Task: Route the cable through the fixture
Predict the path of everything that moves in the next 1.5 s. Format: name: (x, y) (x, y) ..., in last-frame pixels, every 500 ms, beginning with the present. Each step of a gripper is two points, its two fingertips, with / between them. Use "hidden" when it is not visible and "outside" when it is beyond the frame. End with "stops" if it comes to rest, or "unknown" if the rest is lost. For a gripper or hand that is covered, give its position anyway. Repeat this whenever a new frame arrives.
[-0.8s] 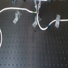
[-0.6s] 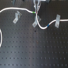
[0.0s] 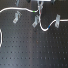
robot gripper: (39, 14)/(41, 14) (37, 12)/(39, 12) (35, 12)/(37, 12) (33, 11)/(35, 11)

